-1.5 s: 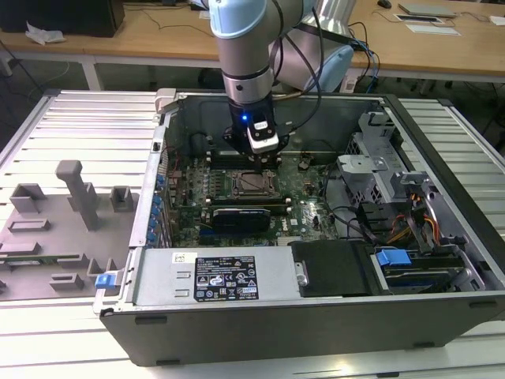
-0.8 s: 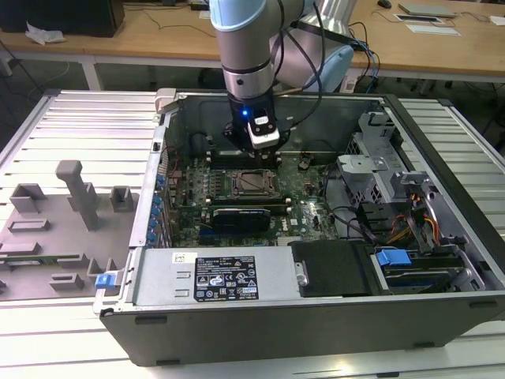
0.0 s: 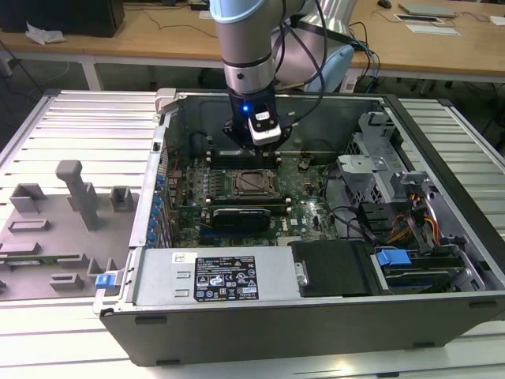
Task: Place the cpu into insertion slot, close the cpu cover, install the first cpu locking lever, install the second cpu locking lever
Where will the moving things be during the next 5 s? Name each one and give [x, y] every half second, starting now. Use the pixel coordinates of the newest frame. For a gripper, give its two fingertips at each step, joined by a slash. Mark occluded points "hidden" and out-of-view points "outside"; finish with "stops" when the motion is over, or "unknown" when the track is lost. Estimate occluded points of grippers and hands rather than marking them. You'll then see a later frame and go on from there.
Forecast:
gripper: [263, 165]/[263, 165] [263, 169]/[263, 169] [264, 171]/[263, 171] [259, 172]/[259, 172] [256, 172]/[255, 172] [255, 173]/[255, 173] [255, 175]/[254, 175] [254, 179]/[254, 179] [255, 180]/[255, 180] [255, 177]/[255, 177] [255, 176]/[255, 176]

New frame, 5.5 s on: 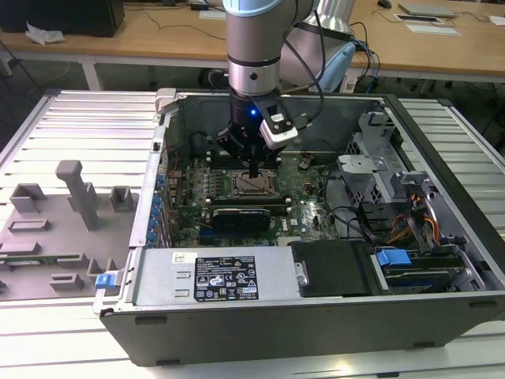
gripper: [255, 176]/[255, 176] [255, 176]/[255, 176] [256, 177]/[256, 177] [257, 178]/[256, 178] [257, 183]/[257, 183] [256, 185]/[256, 185] [252, 189]/[252, 189] [249, 191]/[248, 191] [246, 193]/[246, 193] [243, 192]/[243, 192] [241, 194]/[241, 194]

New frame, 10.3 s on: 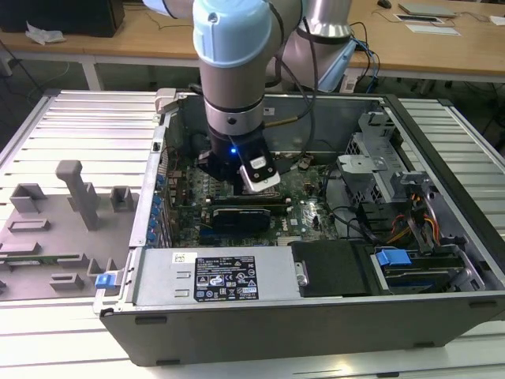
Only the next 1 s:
gripper: [240, 192]/[240, 192] [249, 192]/[249, 192] [257, 190]/[256, 190]

